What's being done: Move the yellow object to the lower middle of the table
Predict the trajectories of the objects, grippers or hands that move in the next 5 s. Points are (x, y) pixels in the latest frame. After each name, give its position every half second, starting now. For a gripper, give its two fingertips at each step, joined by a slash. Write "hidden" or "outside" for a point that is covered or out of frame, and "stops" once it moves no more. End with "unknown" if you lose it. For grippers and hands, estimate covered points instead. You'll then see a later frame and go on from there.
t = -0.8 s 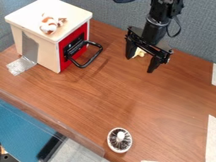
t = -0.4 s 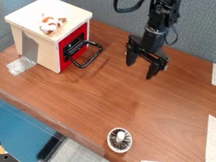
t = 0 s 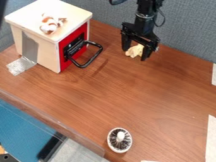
yellow plush toy: (138, 50) (137, 49) (137, 49) (137, 51) (137, 51) (137, 51) (137, 51) (135, 49) (134, 47) (117, 59) (83, 88)
black robot gripper: (125, 51)/(142, 61) (122, 53)/(135, 61) (120, 57)/(128, 62) (118, 53)/(122, 56) (111, 55)/(115, 57) (118, 53)/(129, 59) (125, 51)/(143, 61) (124, 53)/(137, 60) (123, 55)/(131, 59) (105, 67)/(111, 71) (70, 98)/(76, 102)

